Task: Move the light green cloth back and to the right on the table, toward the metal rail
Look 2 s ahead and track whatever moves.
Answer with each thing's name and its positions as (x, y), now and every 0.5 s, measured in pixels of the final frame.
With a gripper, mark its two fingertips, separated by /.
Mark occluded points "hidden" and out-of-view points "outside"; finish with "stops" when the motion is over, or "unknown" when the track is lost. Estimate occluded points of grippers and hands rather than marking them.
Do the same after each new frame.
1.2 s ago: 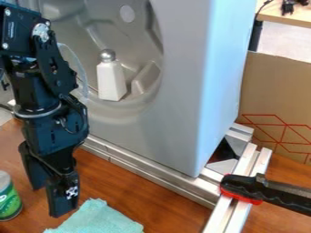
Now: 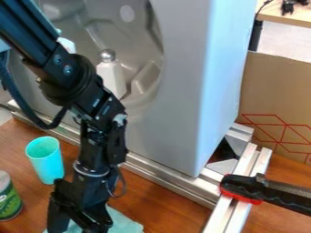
light green cloth: (93, 231) (99, 228) (111, 219) (129, 203) (128, 204)
black robot gripper: (56, 231)/(84, 231) (72, 231)/(99, 231) (92, 217)/(118, 225) (111, 186)/(135, 208) (101, 180)/(126, 203)

